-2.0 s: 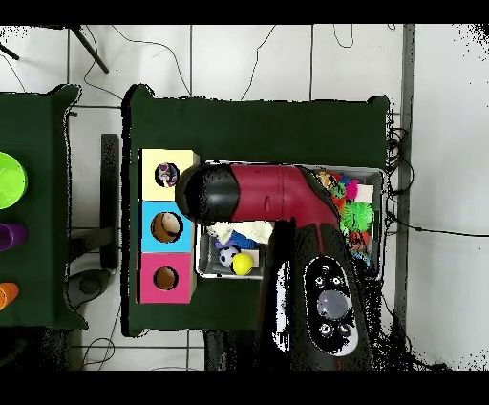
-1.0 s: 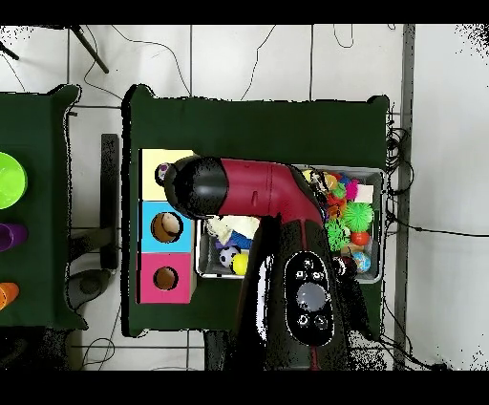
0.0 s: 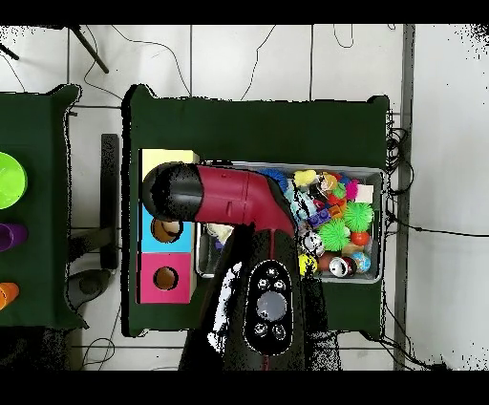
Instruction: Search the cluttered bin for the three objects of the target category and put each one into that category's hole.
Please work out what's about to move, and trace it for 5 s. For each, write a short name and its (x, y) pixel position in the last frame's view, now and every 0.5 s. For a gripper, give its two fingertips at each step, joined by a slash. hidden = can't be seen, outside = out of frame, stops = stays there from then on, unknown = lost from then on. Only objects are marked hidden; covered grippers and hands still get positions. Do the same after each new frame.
gripper: (207, 179)/(207, 179) (192, 188)/(192, 188) (182, 191)/(182, 191) (179, 189)/(179, 189) (180, 186)/(180, 186) (185, 184)/(185, 184) (185, 184)/(185, 184) (184, 182)/(184, 182) (183, 177)/(183, 177) (186, 174)/(186, 174) (185, 173)/(185, 173)

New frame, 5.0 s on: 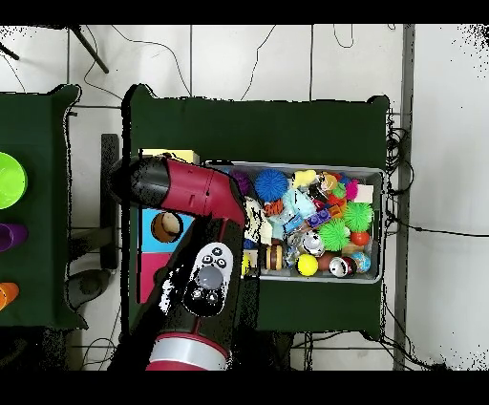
gripper: (185, 173)/(185, 173) (183, 170)/(183, 170) (183, 168)/(183, 168) (183, 167)/(183, 167) (177, 163)/(177, 163) (176, 163)/(176, 163) (176, 164)/(176, 164) (177, 167)/(177, 167) stops

